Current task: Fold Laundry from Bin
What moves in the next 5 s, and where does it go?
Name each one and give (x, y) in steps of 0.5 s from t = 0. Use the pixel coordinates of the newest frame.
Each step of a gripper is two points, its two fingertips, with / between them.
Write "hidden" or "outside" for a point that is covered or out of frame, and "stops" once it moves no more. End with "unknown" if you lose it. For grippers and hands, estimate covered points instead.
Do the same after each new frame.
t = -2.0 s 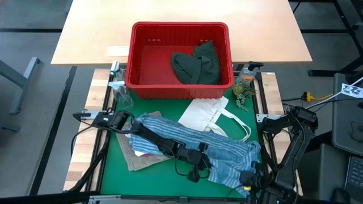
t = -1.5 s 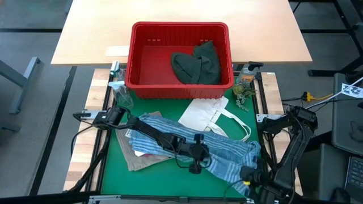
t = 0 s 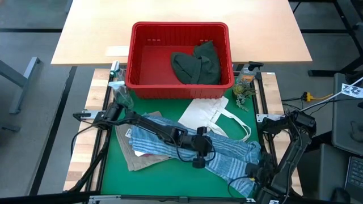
robot's left gripper: (214, 149)/(214, 152) (214, 155)/(214, 157) (213, 156)/(213, 157) (211, 156)/(211, 156) (209, 151)/(209, 151) (190, 146)/(190, 152) (186, 149)/(189, 157) (188, 151)/(190, 158) (175, 150)/(178, 158) (153, 131)/(157, 139) (132, 128)/(137, 131)
robot's right gripper: (259, 172)/(261, 166) (255, 179)/(256, 172) (240, 172)/(242, 166) (240, 176)/(241, 170) (241, 184)/(241, 177) (238, 183)/(238, 177) (239, 184)/(239, 178) (242, 198)/(241, 191) stops

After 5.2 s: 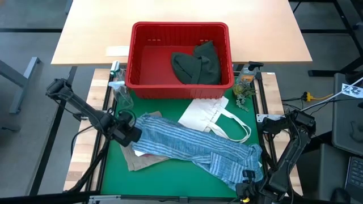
blue striped shirt: (204, 152) (204, 152) (204, 152) (204, 152) (204, 152) (204, 152) (205, 153) (205, 153) (206, 153) (207, 152) (212, 154)
robot's left gripper: (131, 129)/(137, 132) (135, 133)/(141, 135) (139, 136)/(142, 137) (143, 137)/(143, 137) (141, 135)/(143, 136) (138, 131)/(143, 133) (143, 134)/(147, 136) (147, 135)/(147, 136) (149, 135)/(149, 135) (158, 131)/(159, 131) (172, 131)/(172, 131)

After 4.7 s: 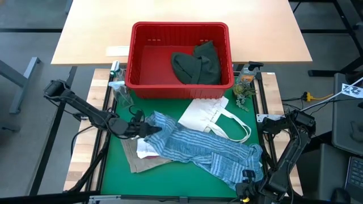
blue striped shirt: (208, 152) (215, 155) (221, 158) stops
robot's left gripper: (162, 129)/(162, 129) (182, 136)/(182, 136) (201, 147)/(201, 148) (209, 152)/(209, 153) (212, 152)/(213, 155) (213, 149)/(213, 153) (182, 145)/(183, 148) (177, 154)/(177, 158) stops
robot's right gripper: (243, 198)/(242, 191) (241, 196)/(241, 190) (237, 188)/(236, 181) (236, 188)/(235, 181) (236, 188)/(235, 181) (228, 181)/(228, 174) (205, 154)/(206, 147) (192, 142)/(193, 136) (192, 143)/(193, 137) (194, 149)/(195, 143) (195, 155)/(195, 151)

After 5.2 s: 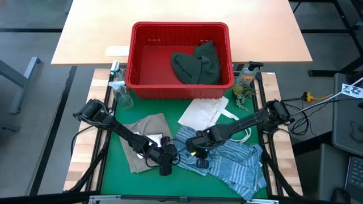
robot's right gripper: (197, 157)/(197, 155) (208, 170)/(208, 170) (214, 174)/(214, 174) (214, 155)/(214, 155) (214, 145)/(214, 138) (225, 150)/(225, 141) (219, 155)/(221, 149) (211, 147)/(214, 143) (206, 149)/(208, 144) (208, 153)/(209, 152) (216, 151)/(216, 150)

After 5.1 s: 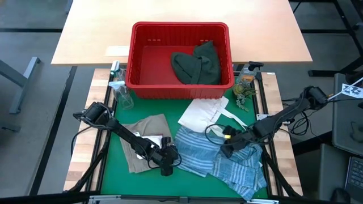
robot's left gripper: (177, 156)/(177, 159) (177, 156)/(177, 160) (177, 156)/(177, 160) (178, 157)/(177, 161) (178, 157)/(178, 161) (178, 157)/(178, 161) (178, 157)/(178, 161) (178, 157)/(177, 161) (181, 158)/(181, 162) (185, 143)/(186, 147) (186, 137)/(188, 141)
robot's right gripper: (220, 148)/(220, 148) (226, 148)/(226, 148) (226, 151)/(229, 148) (220, 167)/(221, 163) (217, 174)/(218, 169) (211, 170)/(212, 166) (211, 176)/(211, 176) (216, 182)/(216, 181) (217, 189)/(217, 189) stops

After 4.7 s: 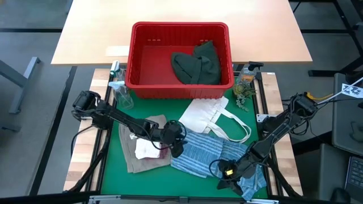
blue striped shirt: (222, 161) (222, 161) (222, 161) (222, 161) (222, 161) (214, 156) (203, 150) (200, 150) (201, 150) stops
folded grey garment: (145, 144) (145, 144) (145, 144) (145, 144) (145, 144) (145, 144) (137, 144) stops
small folded white cloth: (148, 147) (148, 147) (148, 147) (148, 147) (148, 147) (148, 147) (140, 146) stops
folded maroon cloth: (155, 149) (155, 149) (155, 149) (155, 149) (155, 149) (154, 149) (146, 147) stops
robot's left gripper: (185, 139)/(187, 143) (183, 135)/(186, 140) (177, 134)/(182, 139) (175, 142)/(180, 147) (178, 143)/(181, 146) (177, 137)/(177, 137) (163, 127)/(164, 127) (168, 130)/(169, 130) (169, 131)/(170, 131) (170, 132)/(170, 132) (172, 132)/(173, 132)
robot's right gripper: (217, 189)/(217, 189) (217, 188)/(217, 188) (218, 187)/(218, 187) (218, 186)/(218, 186) (218, 186)/(218, 186) (218, 188)/(218, 188) (221, 178)/(221, 178) (226, 170)/(226, 170) (229, 149)/(229, 149) (228, 151)/(228, 151) (209, 150)/(209, 150)

